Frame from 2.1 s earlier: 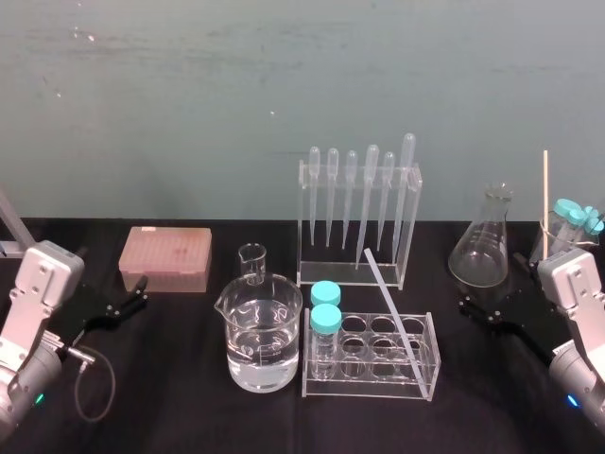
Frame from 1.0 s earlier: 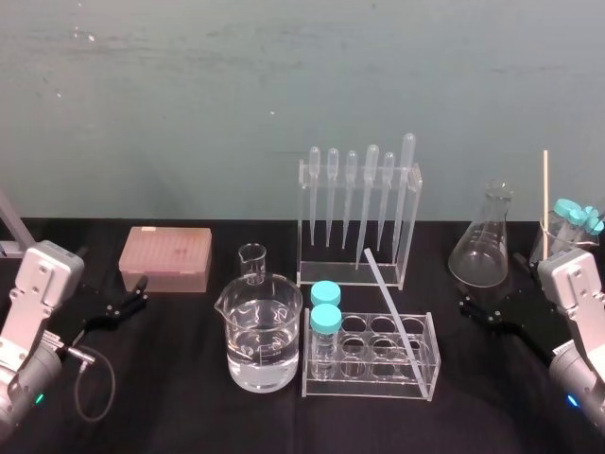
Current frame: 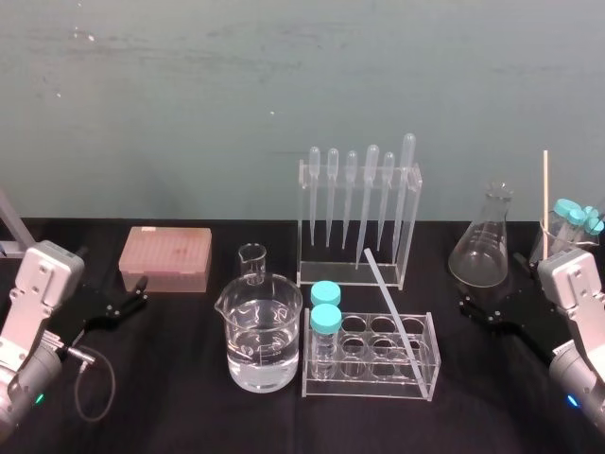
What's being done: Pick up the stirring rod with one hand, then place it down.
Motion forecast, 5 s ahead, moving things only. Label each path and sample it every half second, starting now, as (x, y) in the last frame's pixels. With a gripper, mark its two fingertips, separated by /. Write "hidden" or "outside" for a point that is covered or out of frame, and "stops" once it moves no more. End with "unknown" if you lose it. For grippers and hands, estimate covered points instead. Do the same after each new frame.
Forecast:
translucent white stirring rod: (396, 323) (396, 323) (396, 323) (396, 323) (396, 323) (396, 323) (400, 321) (404, 309) (409, 254) (417, 213) (419, 227)
robot's right gripper: (459, 283)/(511, 257) (458, 254)/(513, 226) (384, 248)/(429, 212) (354, 273)/(390, 245) (348, 280)/(383, 255) (352, 277)/(380, 256) (362, 271)/(373, 263) (368, 269)/(372, 267) (384, 185)/(388, 183) (402, 164)/(406, 161) (402, 174)/(406, 170)

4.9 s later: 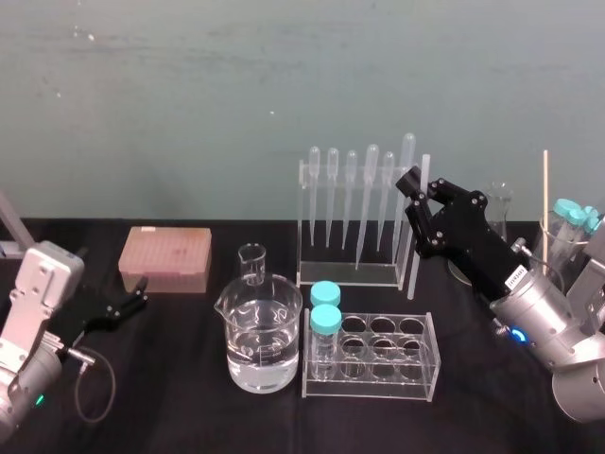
translucent white stirring rod: (419, 227) (418, 225) (418, 224) (418, 224) (418, 224) (418, 224) (418, 224) (418, 224) (417, 225) (418, 238) (420, 261)
robot's right gripper: (402, 174)/(406, 171) (402, 172)/(406, 169) (402, 171)/(406, 168) (402, 171)/(406, 168) (402, 171)/(406, 168) (402, 171)/(406, 168) (402, 171)/(406, 168) (402, 171)/(406, 168) (399, 172)/(403, 169) (396, 186)/(400, 183) (396, 208)/(400, 204)

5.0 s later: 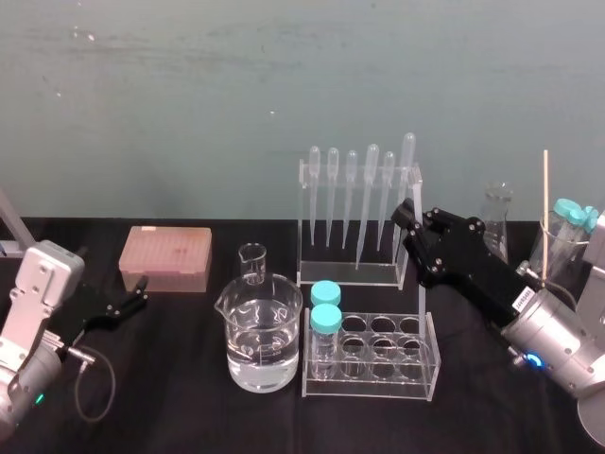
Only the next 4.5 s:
translucent white stirring rod: (420, 261) (418, 272) (415, 282) (409, 293) (403, 303) (399, 311) (398, 316) (397, 321) stops
robot's right gripper: (396, 208)/(400, 204) (396, 219)/(400, 216) (385, 230)/(388, 227) (373, 252)/(375, 249) (367, 261)/(370, 258) (365, 261)/(370, 255) (354, 267)/(375, 245) (353, 239)/(387, 203) (438, 194)/(485, 178) (452, 225)/(500, 216)

